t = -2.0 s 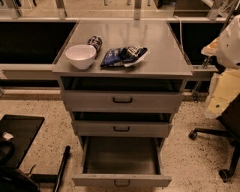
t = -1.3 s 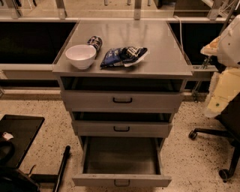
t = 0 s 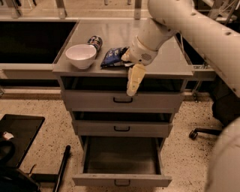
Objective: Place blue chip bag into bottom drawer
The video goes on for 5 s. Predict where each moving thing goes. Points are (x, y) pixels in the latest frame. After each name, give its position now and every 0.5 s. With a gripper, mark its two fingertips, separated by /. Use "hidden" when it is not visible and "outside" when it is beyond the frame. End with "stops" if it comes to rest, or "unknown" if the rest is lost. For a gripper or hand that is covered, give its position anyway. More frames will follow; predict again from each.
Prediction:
blue chip bag: (124, 57) (121, 56) (121, 55) (121, 55) (119, 56) (119, 56) (119, 57) (120, 61) (126, 72) (132, 82) (150, 93)
robot gripper: (130, 94)/(122, 59) (114, 90)/(109, 53) (116, 82)/(113, 48) (116, 76)/(115, 45) (109, 79)/(109, 48) (109, 77)/(110, 50) (109, 71)/(110, 54) (111, 68)/(112, 61) (117, 72)/(118, 66) (122, 77)/(123, 72) (139, 84)/(139, 78)

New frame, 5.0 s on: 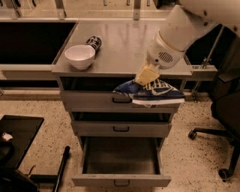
blue chip bag: (150, 93) (164, 101) (170, 108) (172, 110) (173, 111) (178, 111) (190, 109) (188, 110) (186, 112) (176, 119) (167, 126)
robot gripper: (139, 84)/(139, 78) (152, 90)/(151, 84) (158, 96)/(157, 91) (159, 97)/(158, 91) (160, 97)/(159, 91) (166, 98)/(165, 91) (180, 97)/(179, 91) (179, 100)/(178, 94) (178, 103)/(177, 97) (172, 112)/(171, 107) (166, 121)/(165, 116)

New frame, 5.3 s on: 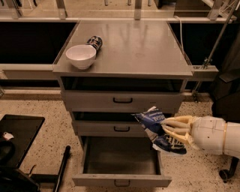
blue chip bag: (160, 131) (157, 136) (153, 141) (151, 143) (150, 145) (144, 158) (137, 167) (135, 170) (135, 168) (136, 161) (136, 155)
robot gripper: (163, 127)/(162, 122) (159, 132)/(158, 128) (155, 138)/(154, 134) (152, 140)/(151, 136) (151, 141)/(150, 137) (144, 154)/(144, 150) (137, 165)/(137, 162) (135, 167)/(135, 163) (134, 164)/(134, 160) (133, 157)/(134, 154) (133, 150)/(133, 147)

